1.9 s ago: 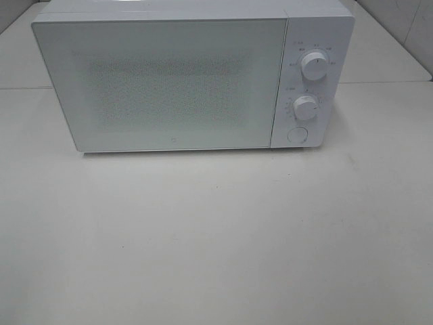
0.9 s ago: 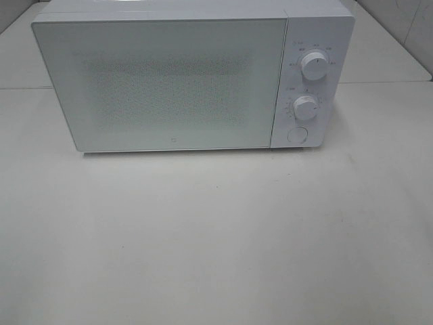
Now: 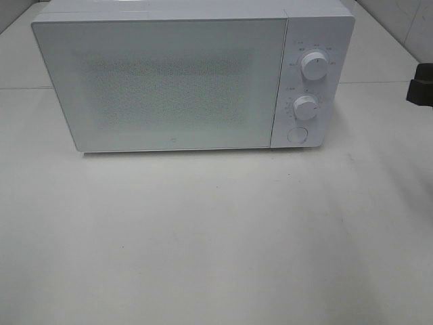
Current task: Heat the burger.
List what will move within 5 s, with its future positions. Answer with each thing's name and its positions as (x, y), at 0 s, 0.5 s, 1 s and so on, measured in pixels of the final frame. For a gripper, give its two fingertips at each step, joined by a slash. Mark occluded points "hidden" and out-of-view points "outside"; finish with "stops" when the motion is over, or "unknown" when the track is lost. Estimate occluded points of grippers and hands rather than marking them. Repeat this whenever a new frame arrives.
right gripper: (417, 70)/(408, 92) (350, 97)/(332, 106) (304, 129)/(297, 136) (289, 145)/(288, 150) (291, 156)/(292, 160) (289, 156)/(289, 160) (293, 143)/(294, 147) (291, 135)/(292, 140) (292, 132)/(293, 137) (295, 130)/(295, 136) (292, 131)/(292, 137)

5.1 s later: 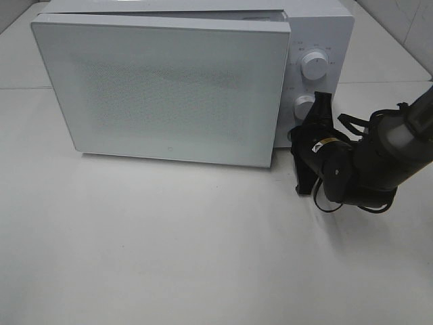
white microwave door: (166, 89) (142, 129) (127, 144) (116, 151) stops
right gripper: (291, 131)/(291, 137) (291, 131)/(291, 137) (294, 133)/(294, 138) (297, 142)/(297, 147) (305, 154)/(303, 159) (298, 129)/(292, 137) (281, 109)/(273, 121) (288, 100)/(284, 111) (290, 96)/(289, 113) (289, 96)/(289, 122) (288, 96)/(290, 132)

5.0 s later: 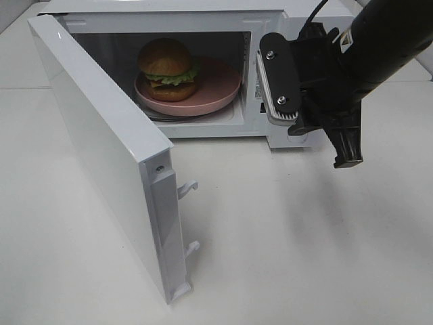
pink plate: (188, 87) (188, 87) (188, 87) (188, 87) (188, 87) (188, 87) (188, 87) (187, 92) (186, 98) (189, 100) (197, 99)
burger with lettuce: (168, 70) (168, 70) (168, 70) (168, 70) (168, 70) (168, 70) (168, 70) (167, 75) (165, 81) (167, 83) (176, 80)
right gripper: (288, 96)/(290, 132) (268, 95)/(270, 141) (237, 93)/(242, 144) (210, 90)/(213, 135) (198, 89)/(200, 133) (191, 90)/(194, 131) (196, 98)/(200, 132) (198, 106)/(201, 131) (200, 114)/(202, 129) (209, 119)/(210, 128) (228, 117)/(229, 125)

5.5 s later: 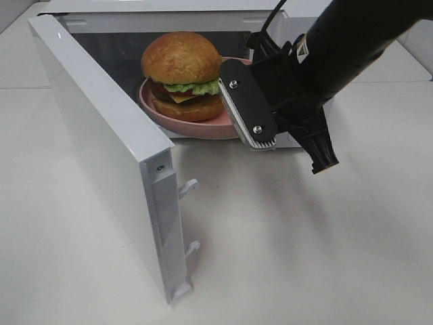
pink plate: (206, 98) (256, 114) (307, 130) (364, 139) (413, 136) (432, 135) hidden hidden hidden hidden hidden
burger with lettuce: (185, 77) (233, 89) (281, 102) (341, 108) (407, 105) hidden hidden hidden hidden hidden hidden
right gripper: (247, 115)/(248, 123) (304, 134)/(305, 142) (361, 153)/(362, 162) (401, 163)/(401, 172) outside outside (432, 183)/(432, 192) (432, 195)/(432, 204) (432, 205)/(432, 214) stops

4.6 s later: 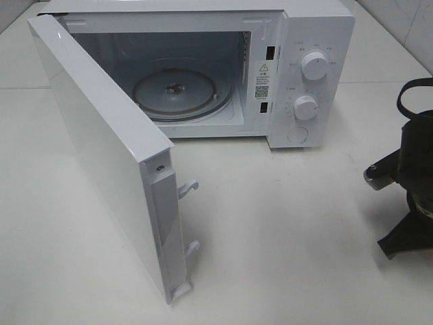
right gripper: (432, 204)/(432, 213) (432, 204)/(432, 214) (432, 199)/(432, 227) (432, 201)/(430, 247) (432, 204)/(421, 263) (432, 194)/(412, 242) (432, 186)/(430, 223) outside outside outside outside

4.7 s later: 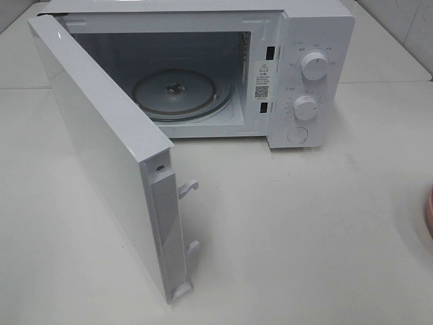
white microwave door: (116, 151) (116, 151) (116, 151) (116, 151) (116, 151) (116, 151) (116, 151) (116, 151) (116, 151) (116, 151) (136, 138)
left gripper: outside outside outside outside outside outside outside outside outside (54, 92)/(53, 129) (73, 88)/(74, 121)

